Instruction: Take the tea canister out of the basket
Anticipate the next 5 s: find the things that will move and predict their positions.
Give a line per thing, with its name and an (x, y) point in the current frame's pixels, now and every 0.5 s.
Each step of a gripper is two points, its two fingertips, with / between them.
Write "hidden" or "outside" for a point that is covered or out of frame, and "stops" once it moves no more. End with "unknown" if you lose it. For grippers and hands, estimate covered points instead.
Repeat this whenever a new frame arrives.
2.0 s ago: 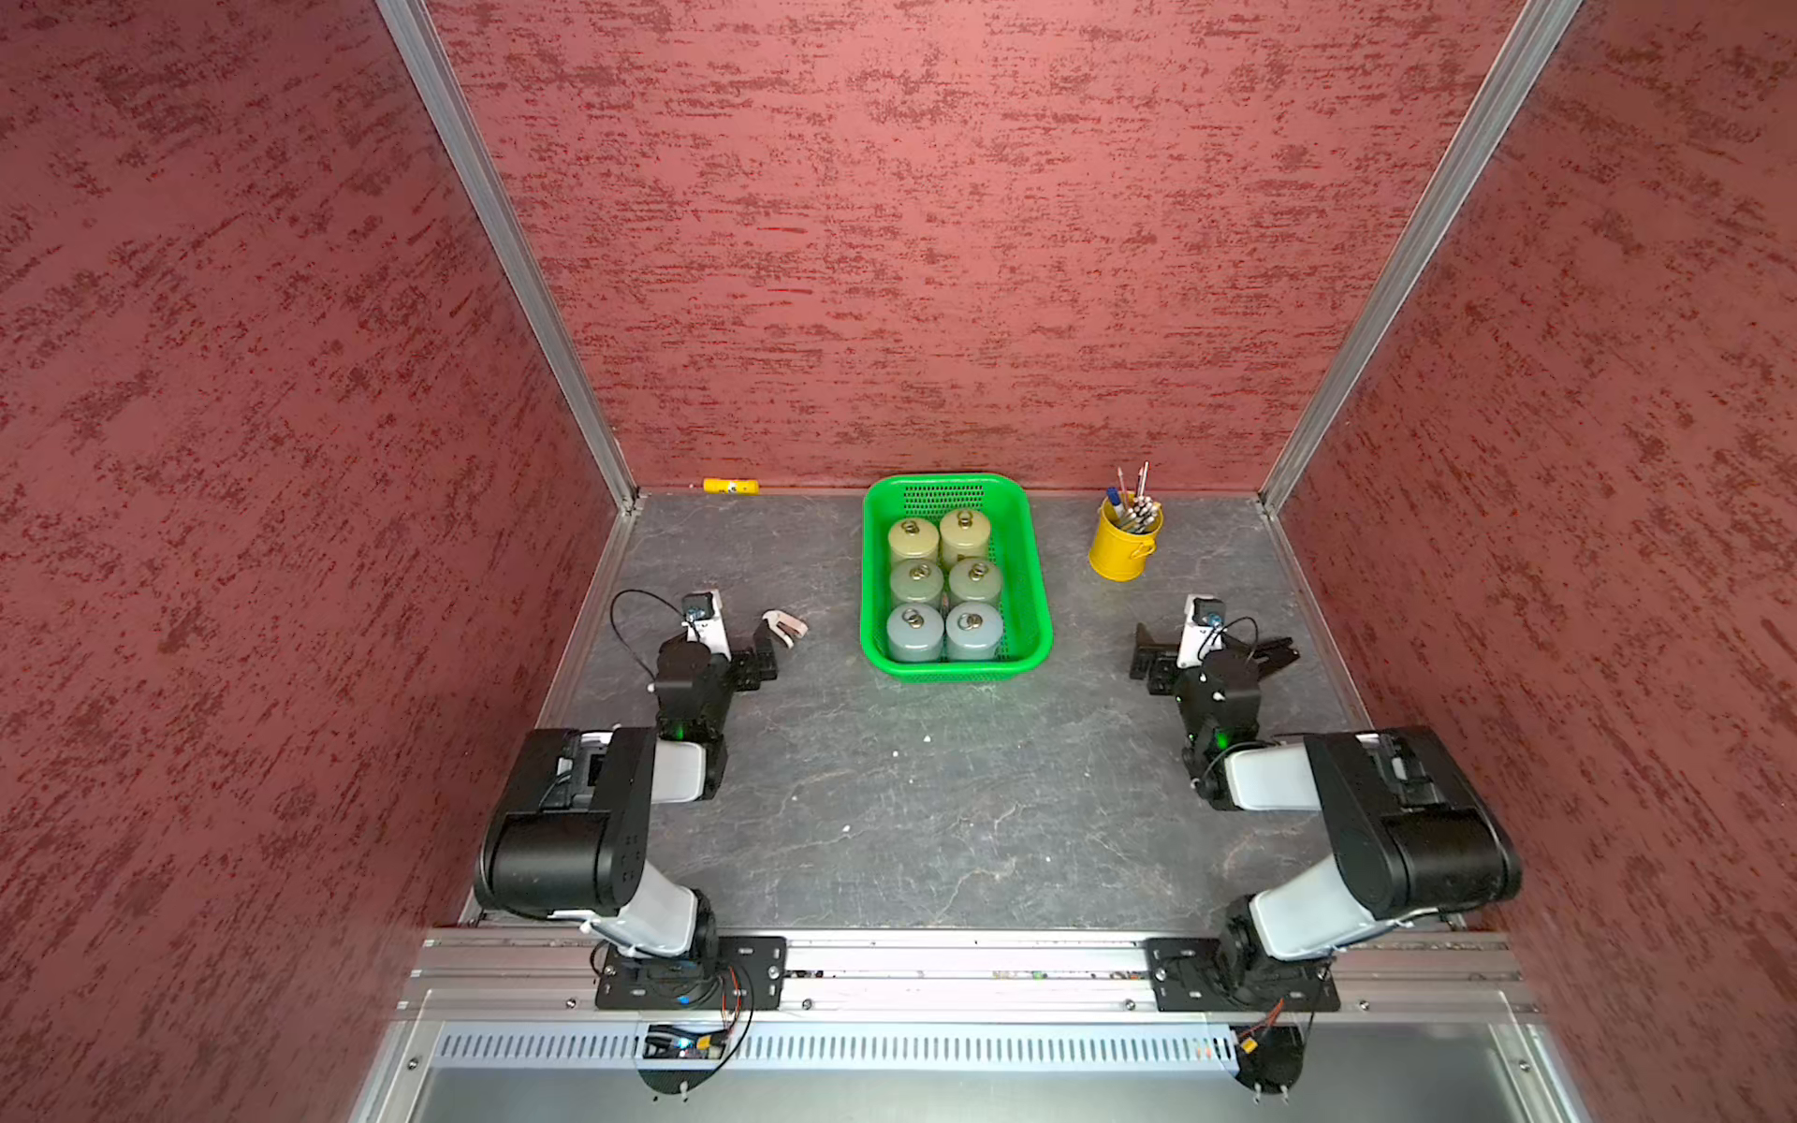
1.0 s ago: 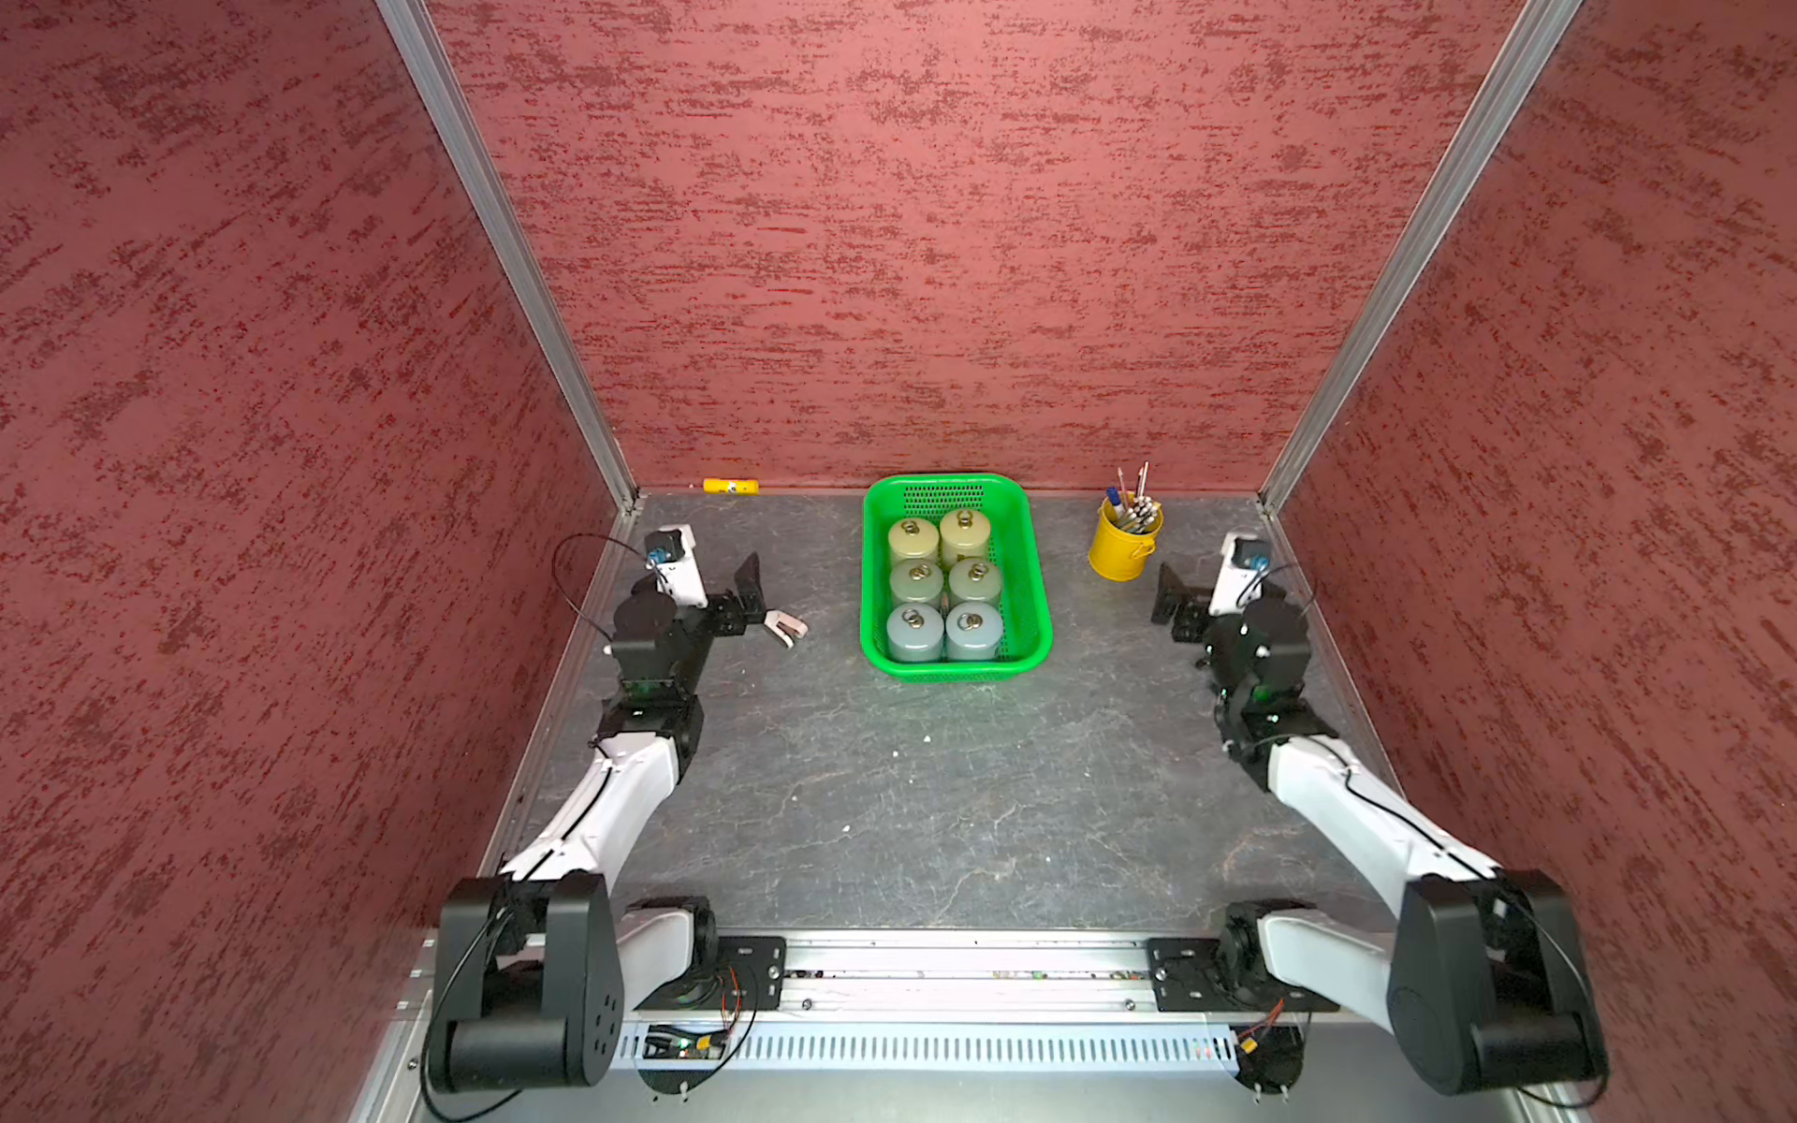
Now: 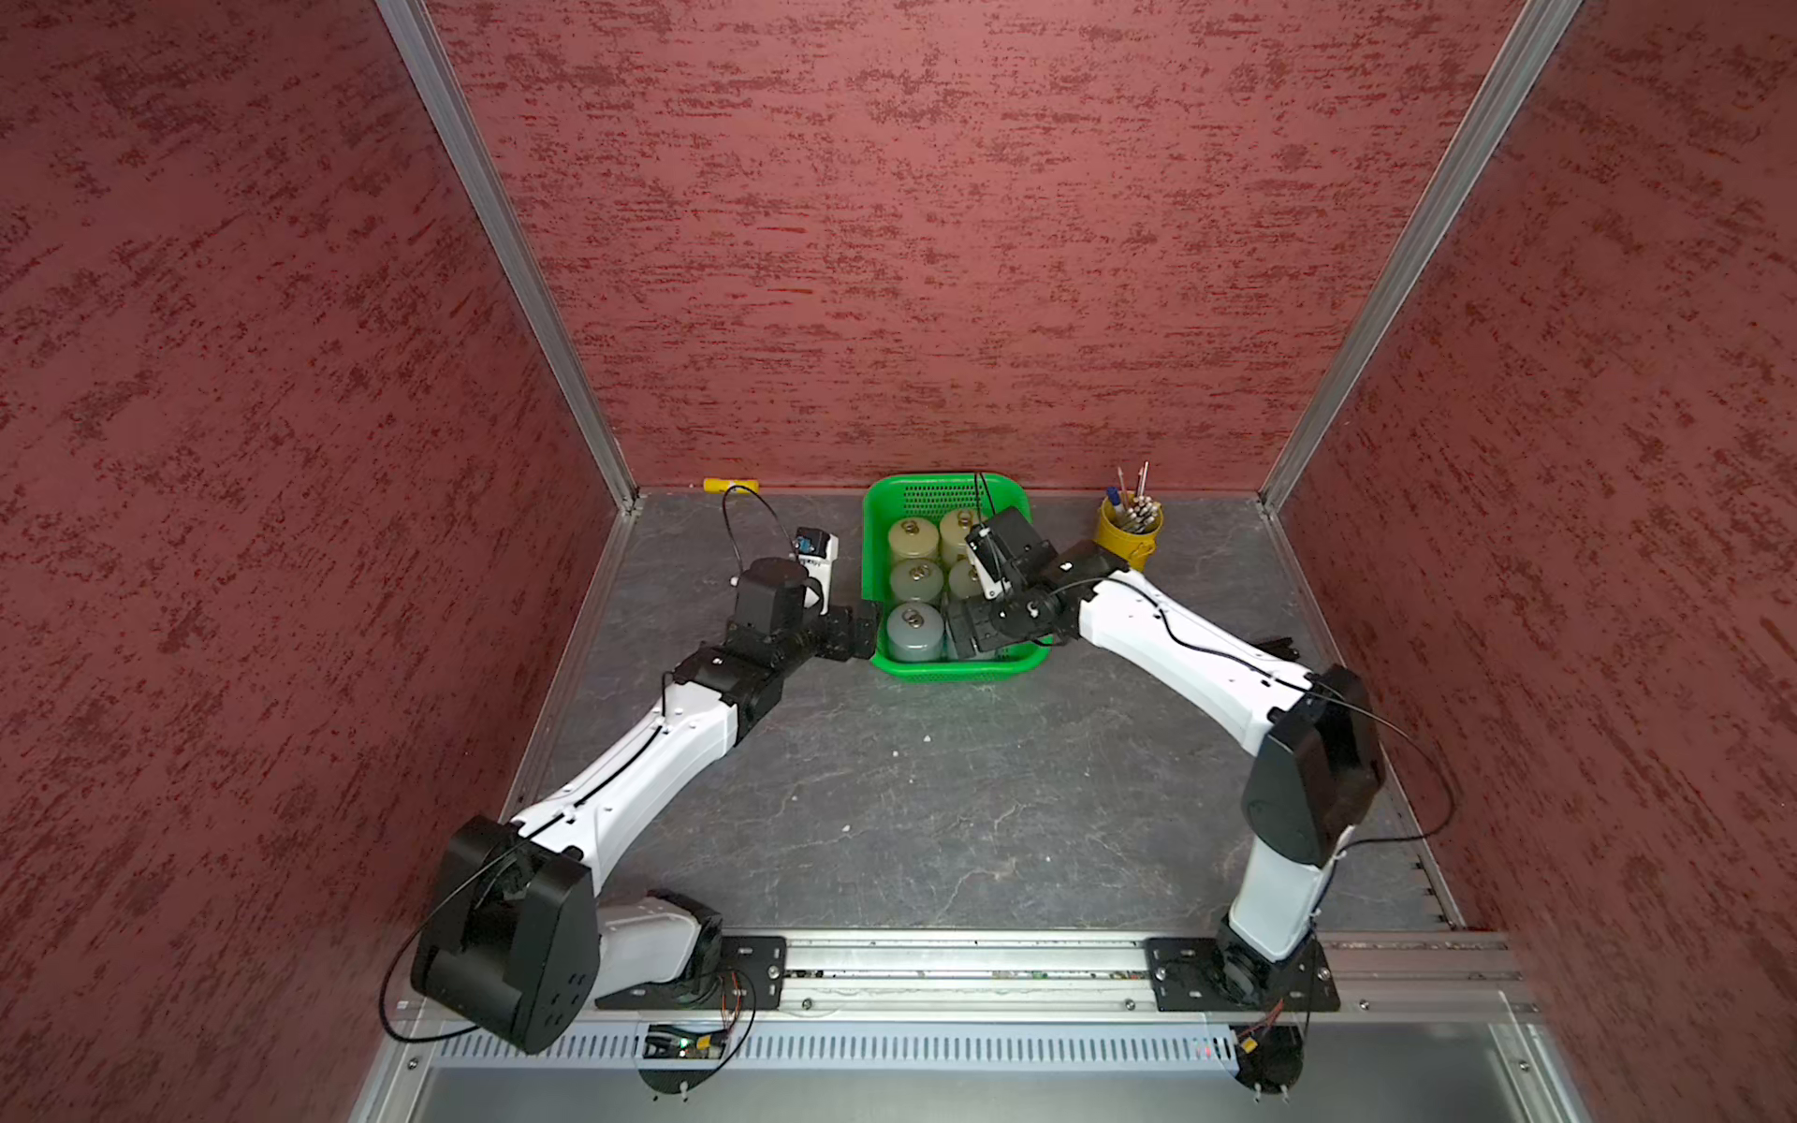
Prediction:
blue-grey tea canister: (974, 632) (974, 632) (974, 632) (974, 632) (979, 632) (983, 632) (983, 632) (984, 631) (1005, 631) (1067, 652) (1097, 712)
robot's right gripper: (956, 636)/(1020, 618) (945, 635)/(1009, 620) (950, 641)/(1013, 624) (949, 631)/(1009, 614) (955, 633)/(1011, 616) (961, 631)/(1014, 615) (960, 634)/(1016, 618) (960, 634)/(1012, 620) (973, 619)/(1028, 604) (1052, 654)/(1113, 636) (1069, 705)/(1129, 691)

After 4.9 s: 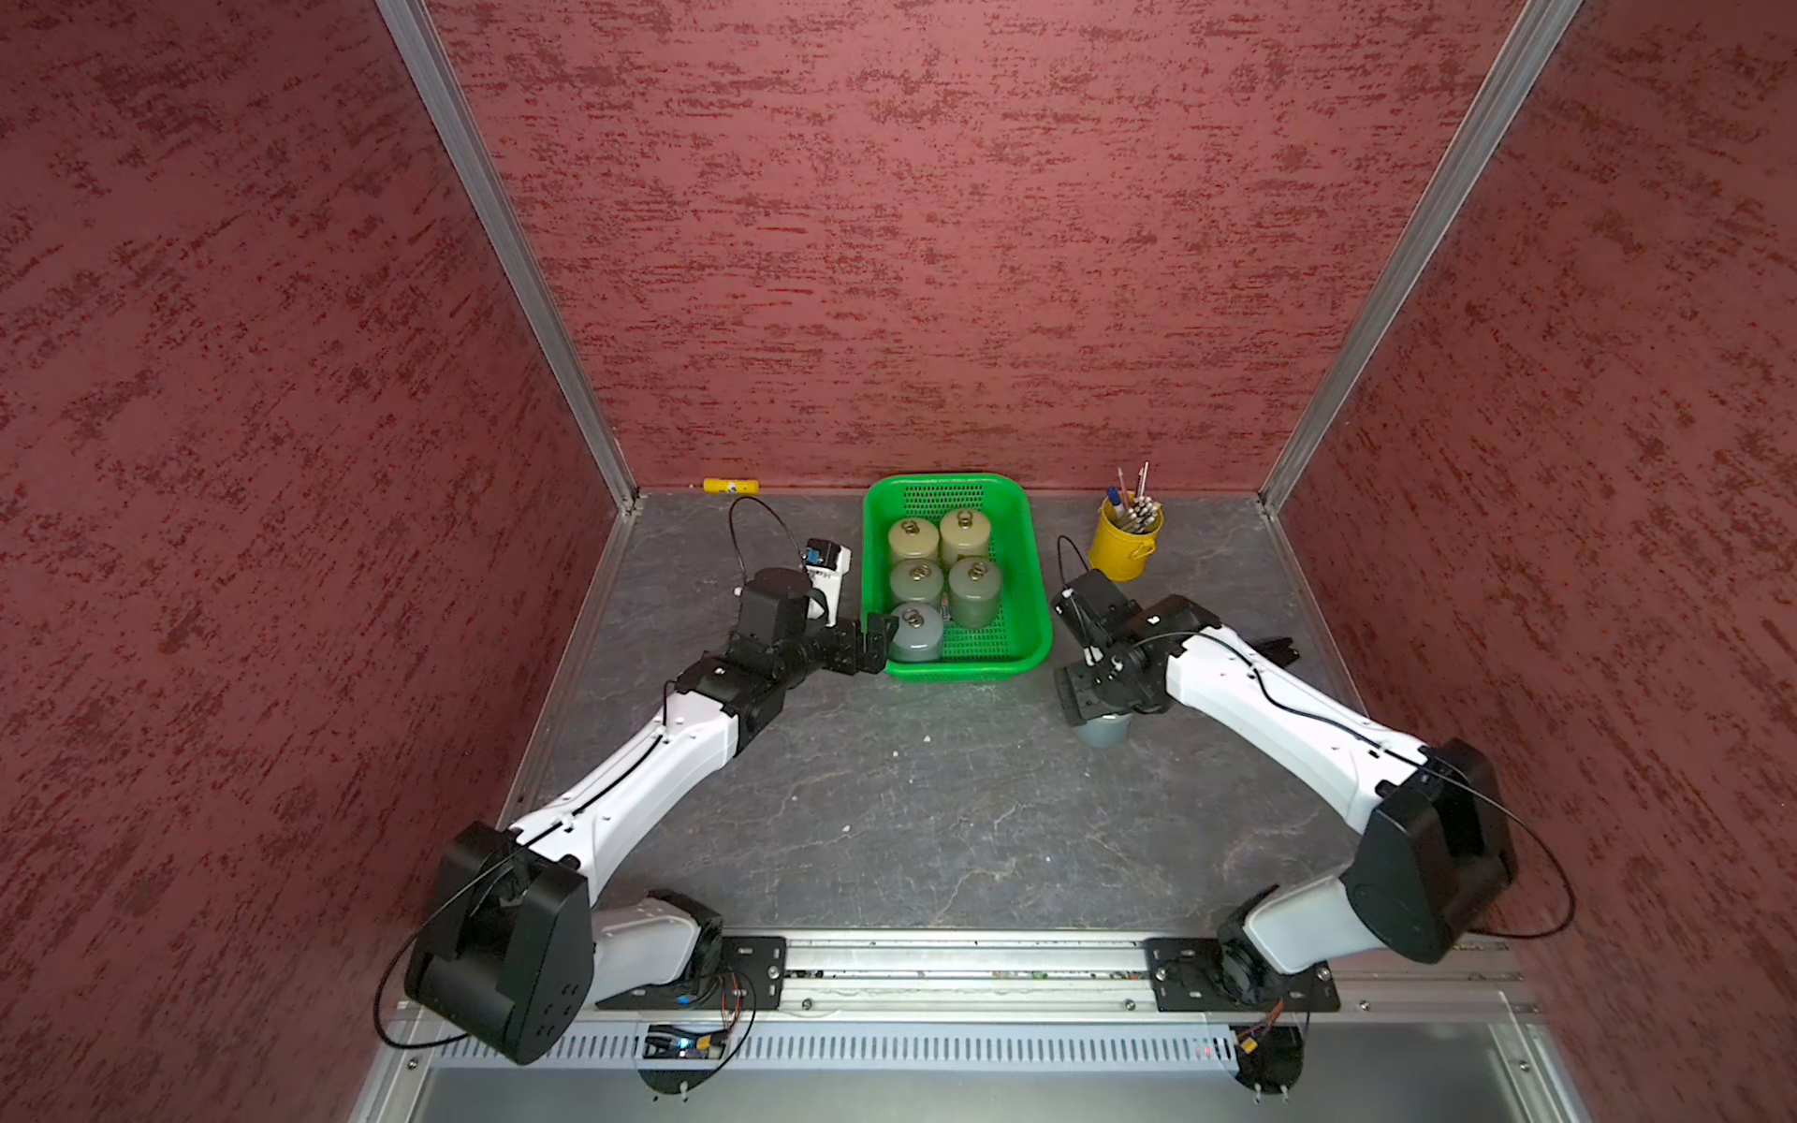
robot's right gripper: (1072, 705)/(1133, 690) (1055, 705)/(1114, 695) (1052, 715)/(1110, 705) (1048, 714)/(1114, 704) (1048, 680)/(1118, 671) (963, 598)/(1031, 588) (896, 623)/(958, 605) (884, 624)/(945, 607) (885, 633)/(942, 616) stops

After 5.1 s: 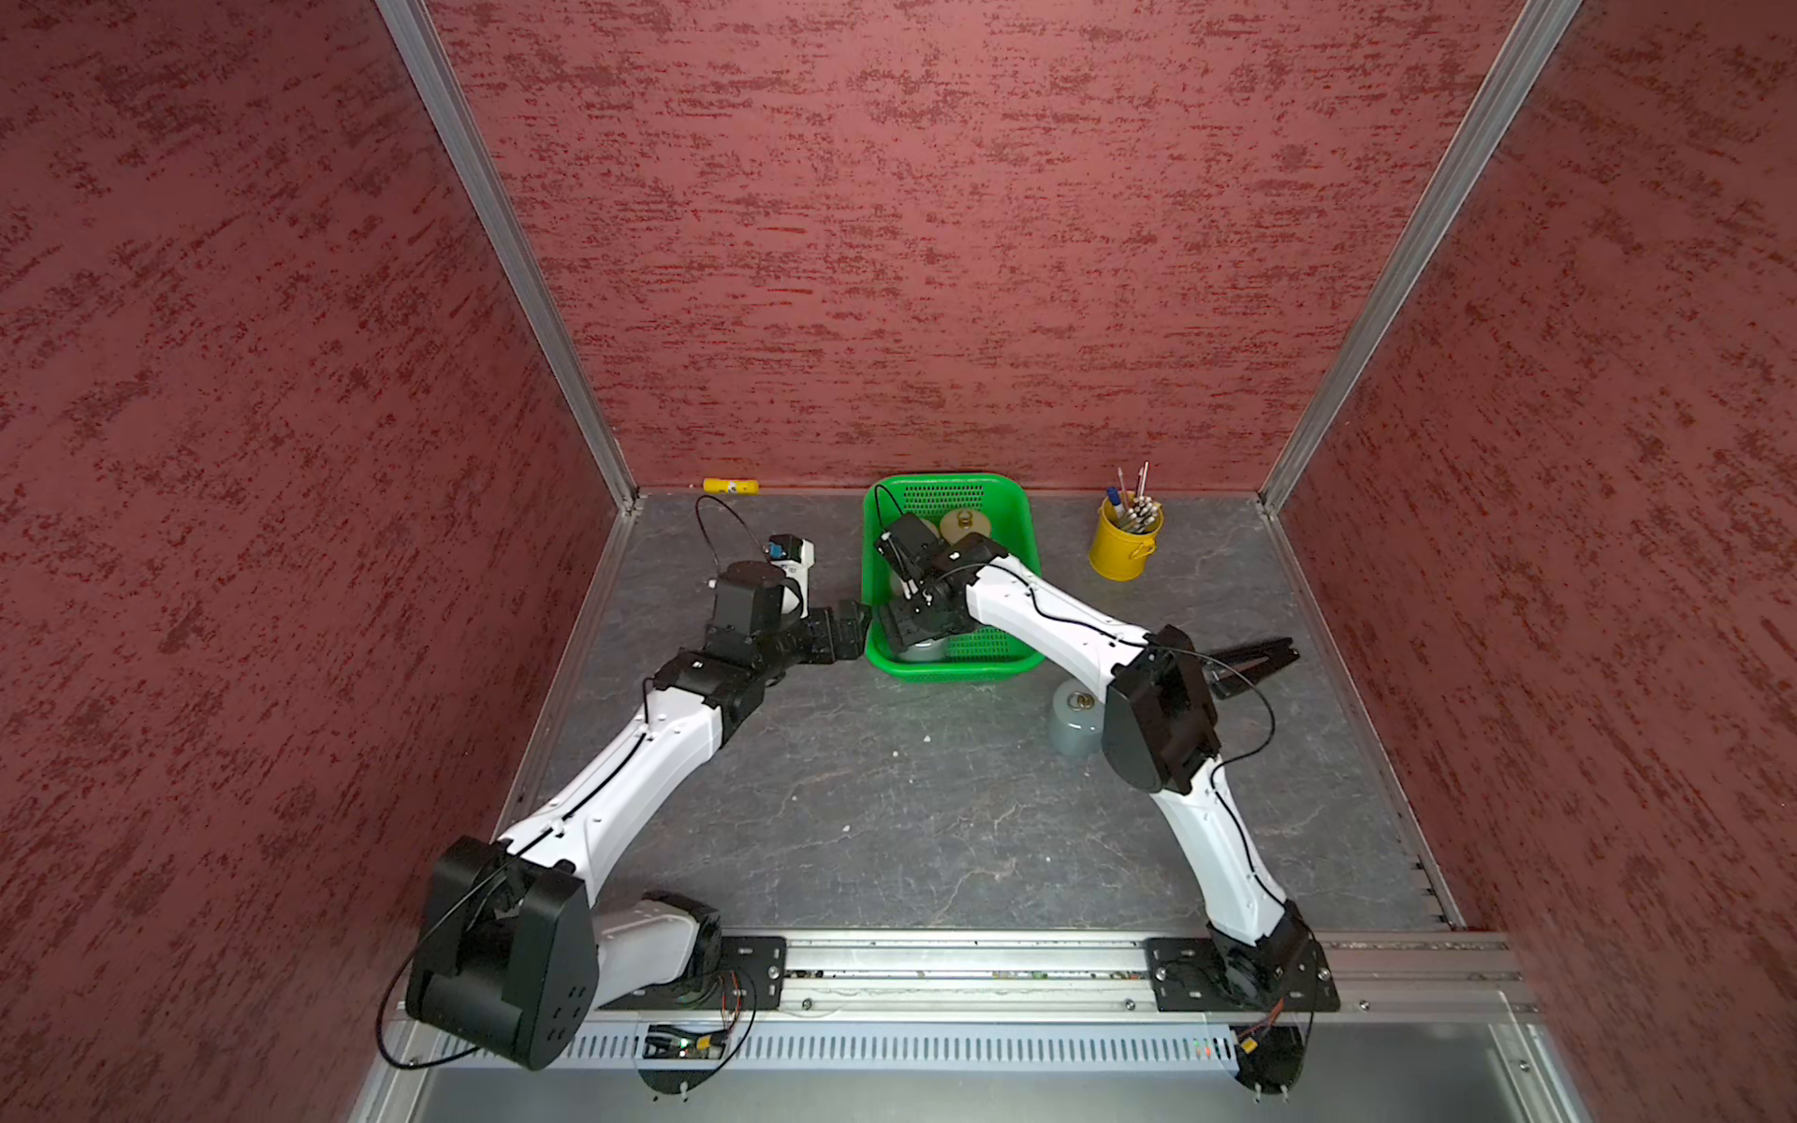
blue-grey tea canister: (921, 632) (952, 604) (1005, 673) (1004, 724) stops
robot's right gripper: (897, 634)/(947, 617) (925, 598)/(981, 578) (971, 689)/(1022, 657) (970, 730)/(1021, 700) (966, 729)/(1017, 702) (965, 734)/(1016, 707) (962, 735)/(1019, 705) (956, 703)/(1017, 674) (900, 607)/(960, 576) (888, 576)/(941, 544) (888, 585)/(937, 554)

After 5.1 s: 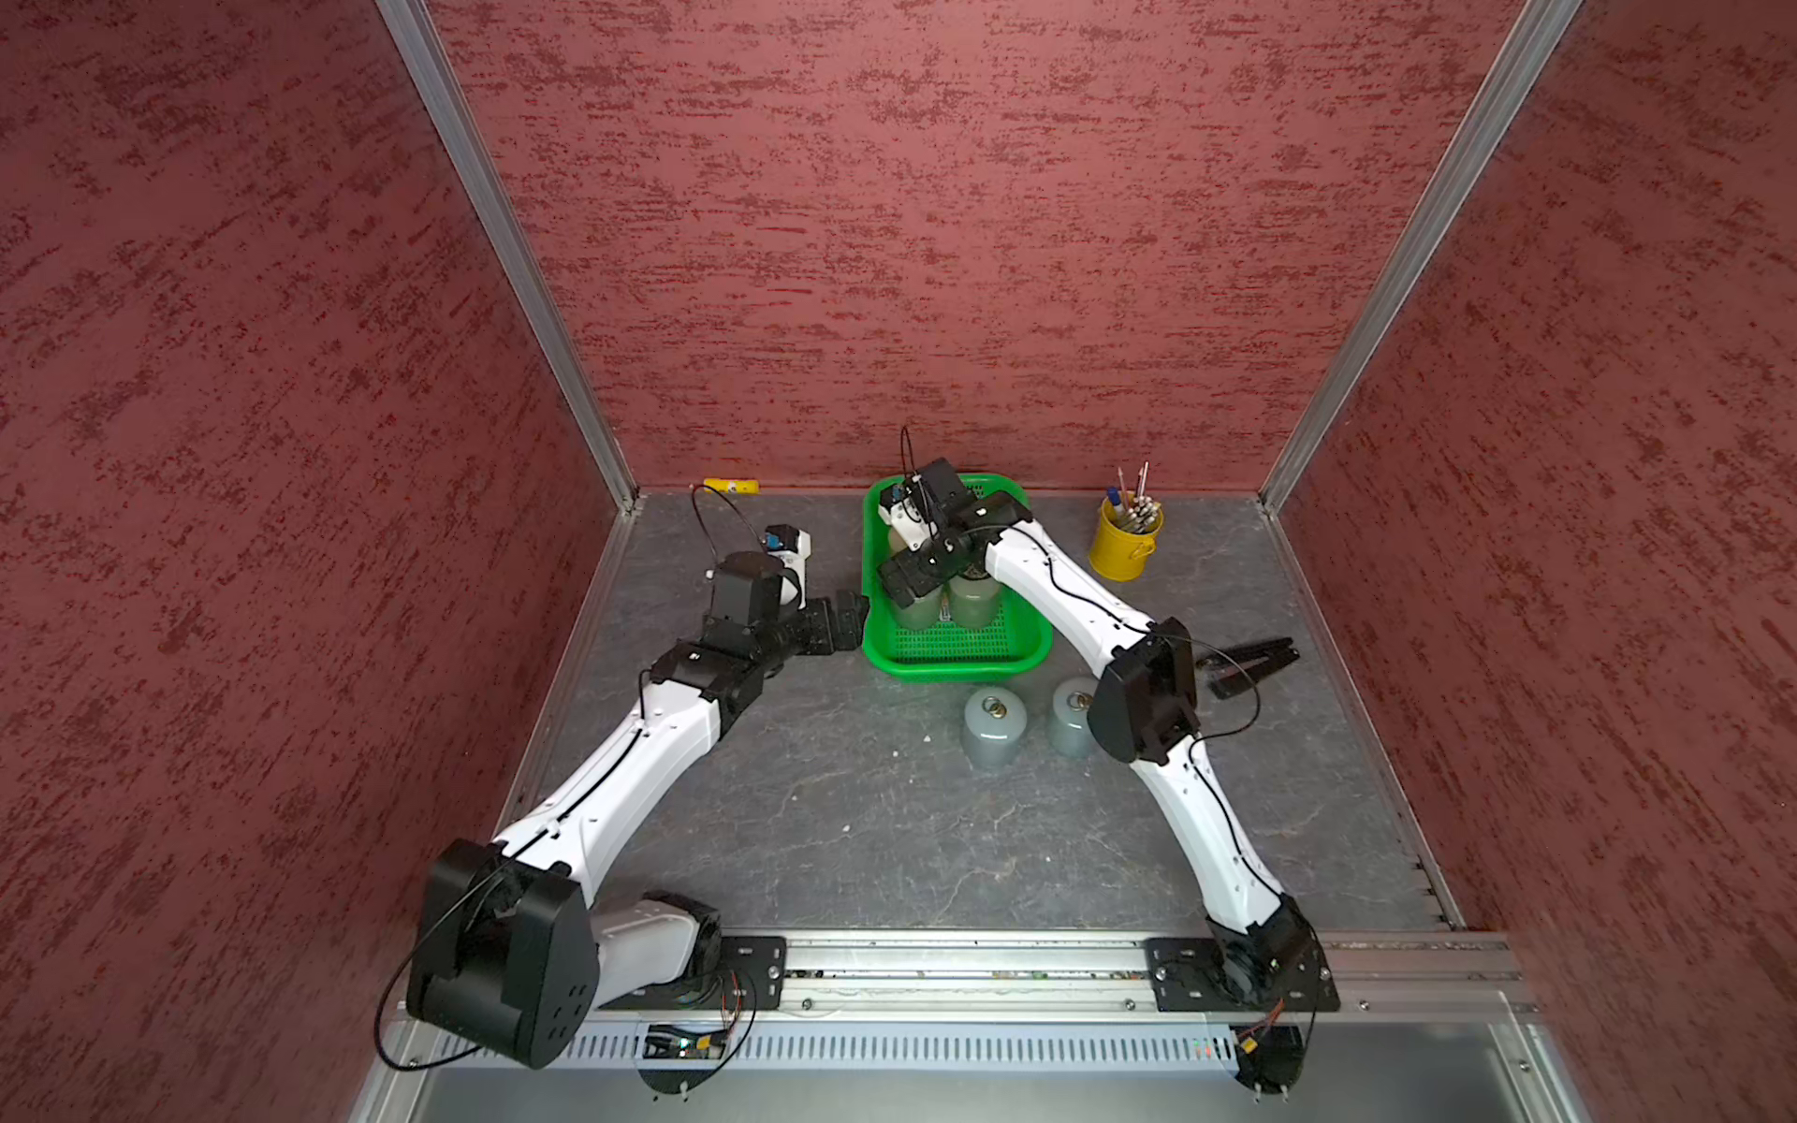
olive-green tea canister: (915, 592) (915, 592) (915, 592) (917, 594) (922, 590) (930, 587) (928, 623) (913, 695) (909, 724) stops
robot's right gripper: (888, 589)/(936, 558) (890, 589)/(937, 558) (894, 594)/(938, 563) (896, 592)/(936, 564) (902, 594)/(942, 565) (902, 579)/(945, 546) (908, 633)/(951, 592) (886, 723)/(925, 677) (879, 730)/(922, 690) stops

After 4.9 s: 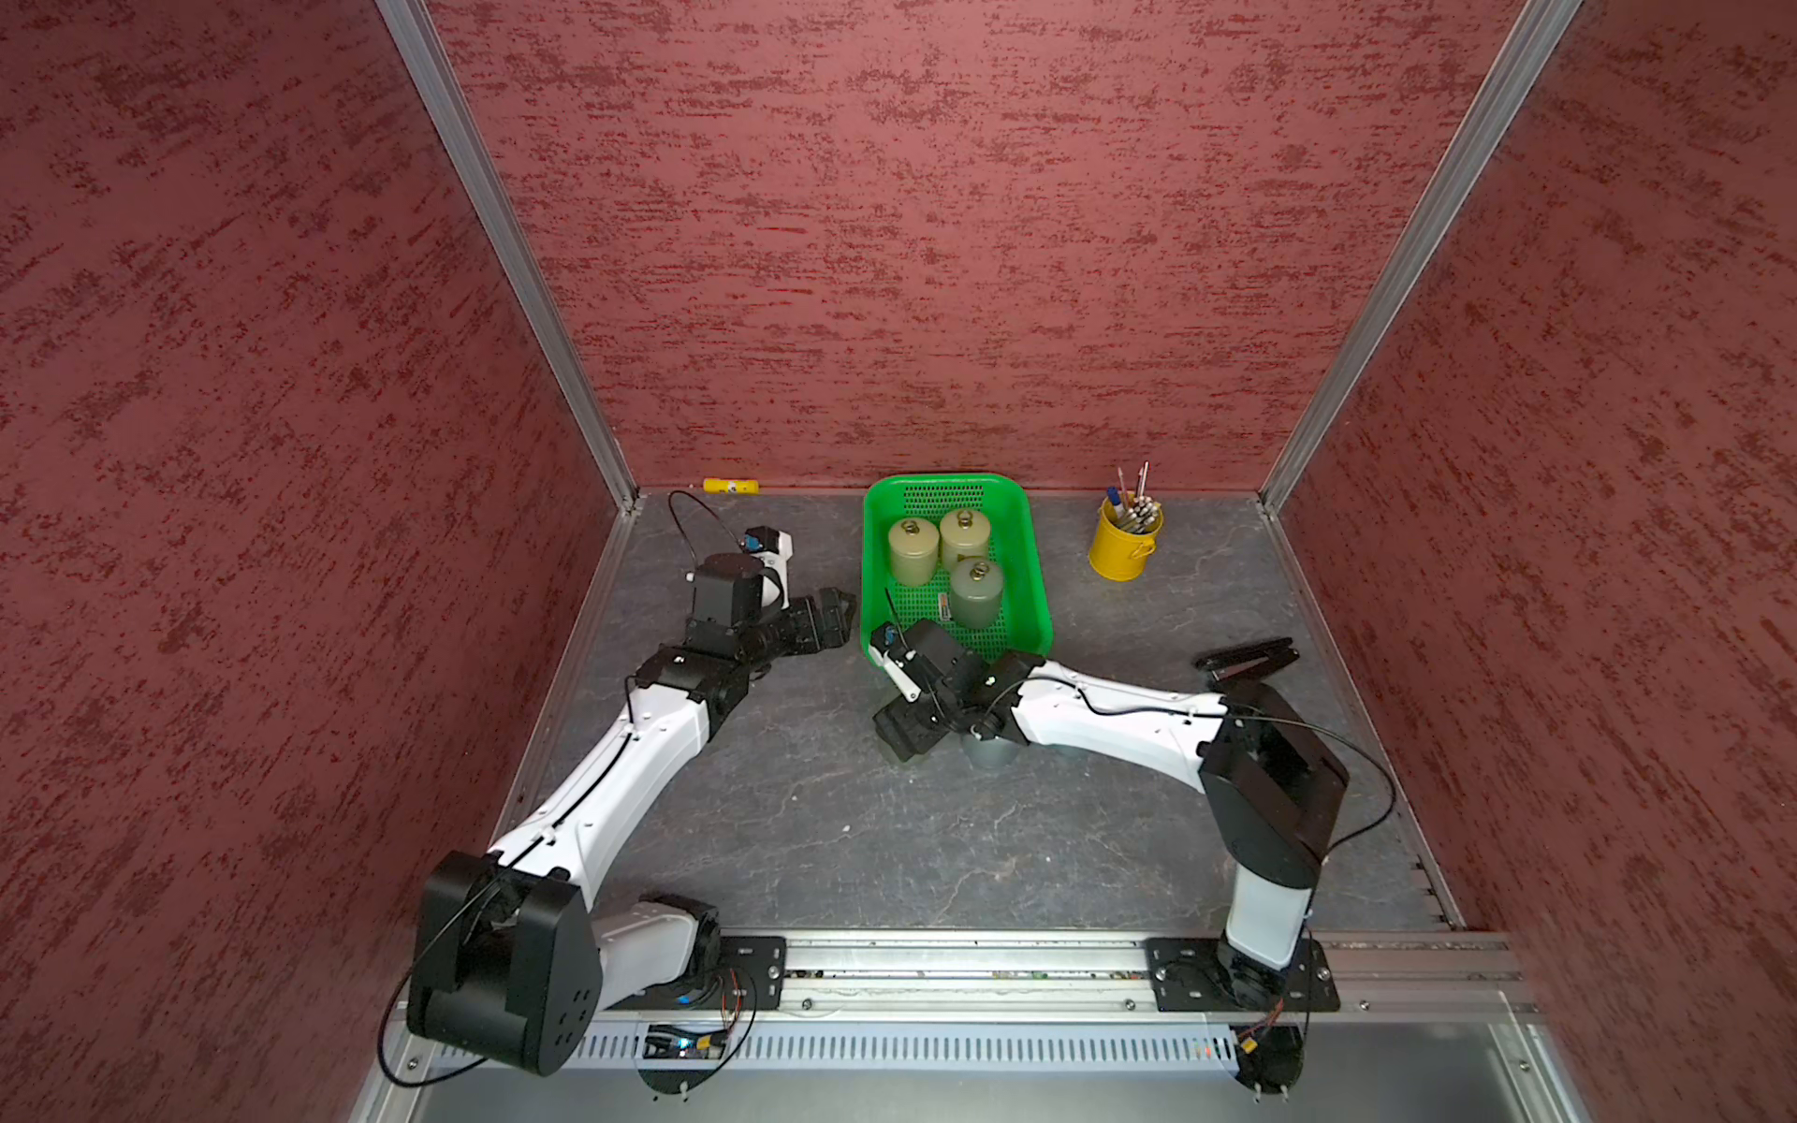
olive-green tea canister: (974, 592) (974, 592) (974, 592) (974, 592) (974, 592) (974, 592) (974, 592) (973, 592) (977, 593) (988, 594) (1009, 612)
robot's right gripper: (881, 732)/(925, 695) (872, 728)/(924, 687) (878, 692)/(931, 653) (939, 593)/(1001, 572) (944, 575)/(1003, 558) (940, 578)/(998, 561) (949, 580)/(1005, 564) (952, 582)/(1004, 567) (955, 591)/(1002, 577) (961, 604)/(1009, 591) (980, 589)/(1034, 574)

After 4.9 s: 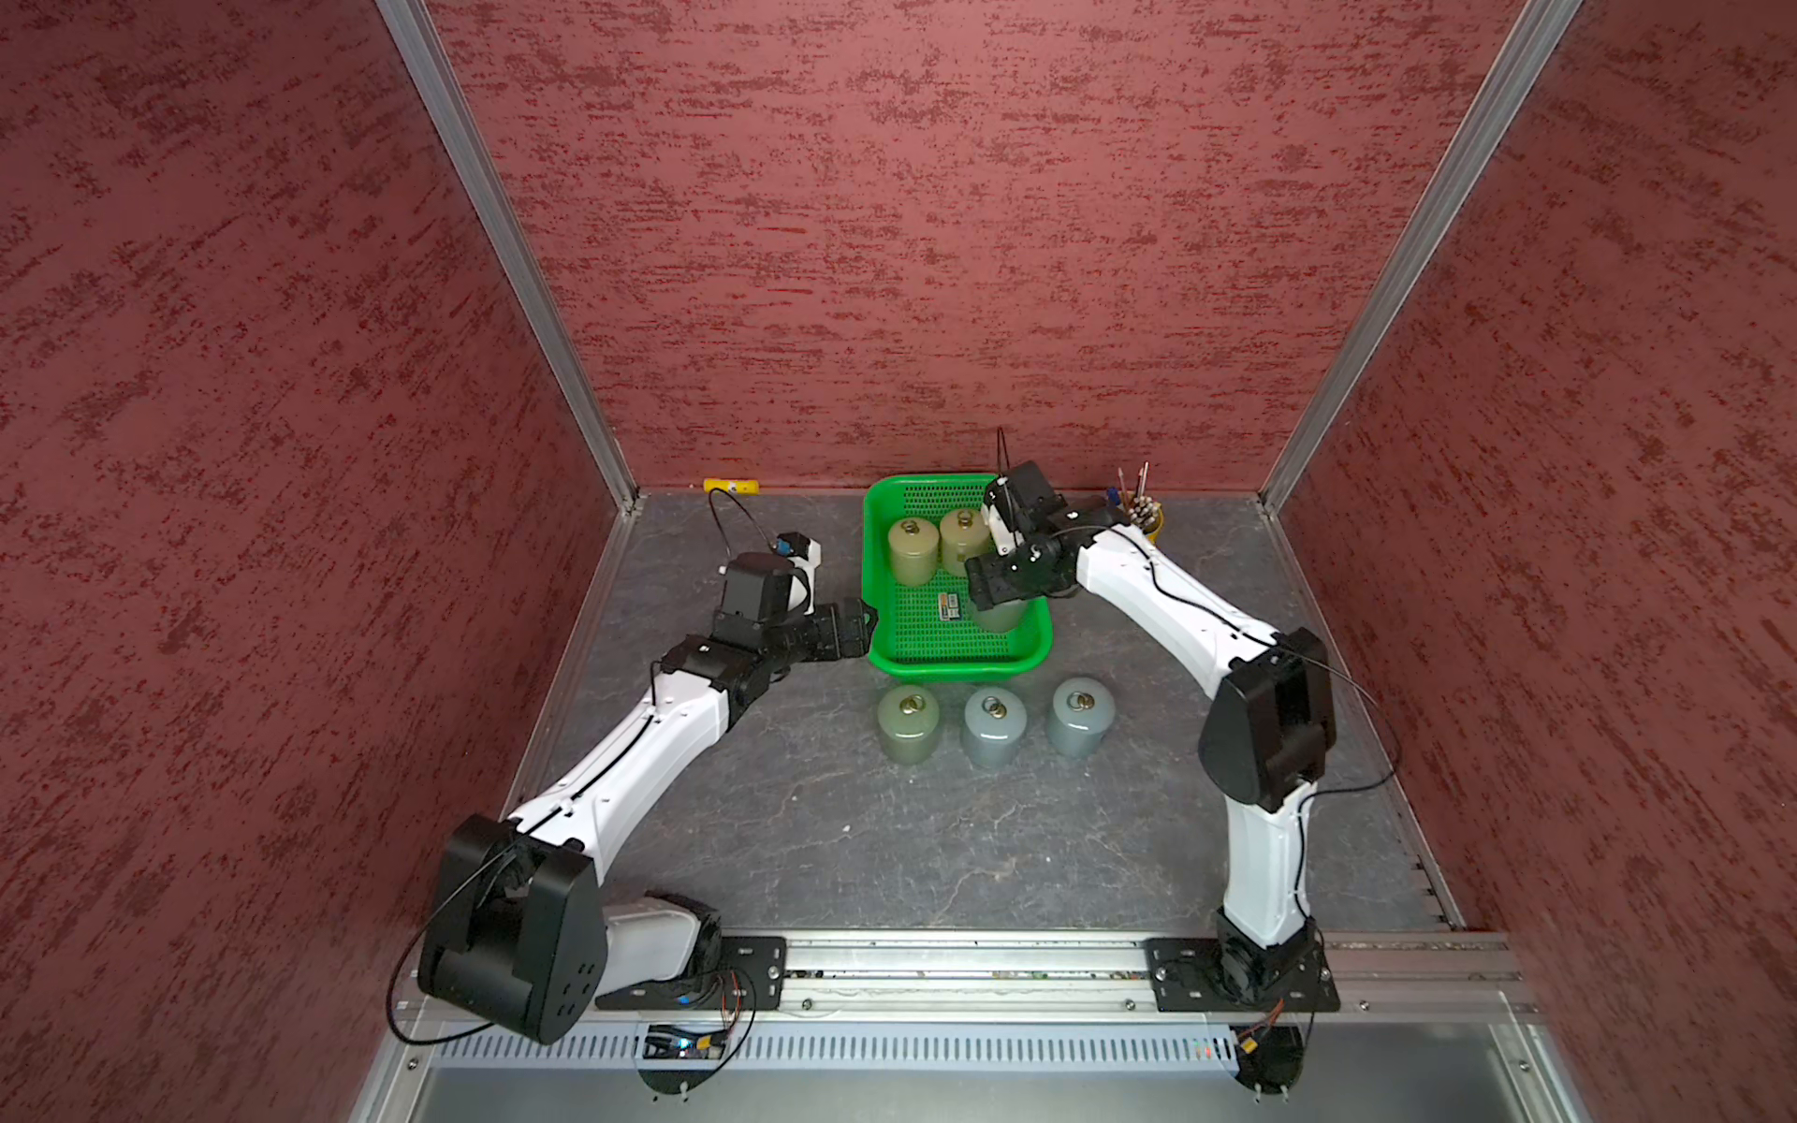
olive-green tea canister: (997, 595) (1044, 659) (1089, 741) (1104, 803) stops
robot's right gripper: (973, 593)/(1025, 579) (1012, 641)/(1070, 618) (1050, 748)/(1110, 728) (1074, 804)/(1136, 792) (1063, 798)/(1125, 788) (1063, 801)/(1125, 793) (1064, 798)/(1137, 788) (1061, 708)/(1139, 694) (975, 608)/(1032, 578) (941, 547)/(988, 518) (943, 537)/(988, 509)

